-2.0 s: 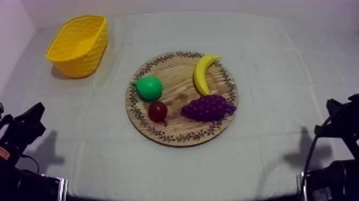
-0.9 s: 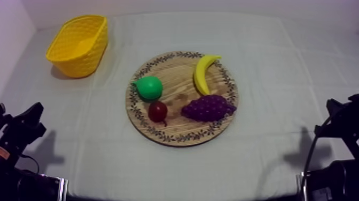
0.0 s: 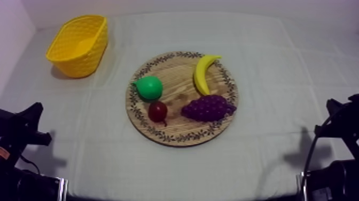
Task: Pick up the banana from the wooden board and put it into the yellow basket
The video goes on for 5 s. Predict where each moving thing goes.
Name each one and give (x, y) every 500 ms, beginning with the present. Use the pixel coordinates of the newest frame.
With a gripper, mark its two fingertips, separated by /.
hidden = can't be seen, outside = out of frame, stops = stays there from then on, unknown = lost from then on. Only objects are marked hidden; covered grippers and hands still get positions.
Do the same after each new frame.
robot's left gripper: (42, 106)/(42, 106) (41, 105)/(41, 105) (33, 65)/(33, 65) (80, 4)/(80, 4) (153, 9)/(153, 9) (182, 45)/(182, 45) (180, 46)/(198, 46) (177, 50)/(195, 49) (171, 53)/(197, 52) (176, 53)/(201, 52) (185, 57)/(209, 59)

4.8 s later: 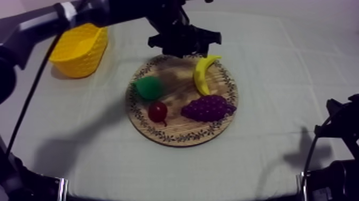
yellow banana: (203, 73) (203, 73) (203, 73) (204, 74) (178, 46) (110, 34) (79, 32) (75, 38) (77, 43) (79, 48) (80, 49)
robot's left gripper: (180, 56)/(205, 56) (188, 61)/(211, 64) (192, 69)/(211, 73) (194, 68)/(207, 70) (169, 40)/(182, 42) (94, 20)/(107, 20) (66, 38)/(78, 36) (70, 38)/(82, 36) (73, 36)/(82, 35) (74, 33)/(74, 33) (60, 47)/(60, 47)

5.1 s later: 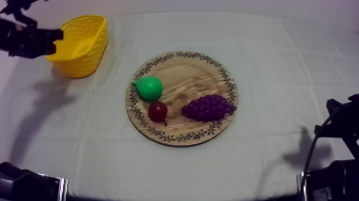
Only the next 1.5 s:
robot's left gripper: (54, 52)/(54, 52) (36, 90)/(36, 90) (39, 113)/(39, 113) (39, 105)/(39, 105)

